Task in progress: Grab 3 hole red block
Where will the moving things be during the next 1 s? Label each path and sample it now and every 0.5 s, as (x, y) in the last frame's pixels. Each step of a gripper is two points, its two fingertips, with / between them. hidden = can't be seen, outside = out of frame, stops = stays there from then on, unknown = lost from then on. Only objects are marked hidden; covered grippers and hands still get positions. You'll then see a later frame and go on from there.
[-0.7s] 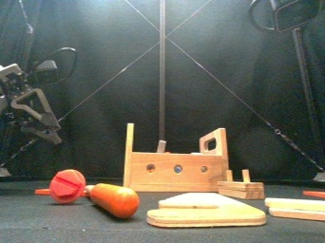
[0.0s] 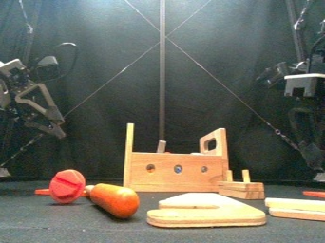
right gripper: (319, 171)/(323, 168) (323, 193)/(317, 186) (322, 200)/(317, 192)

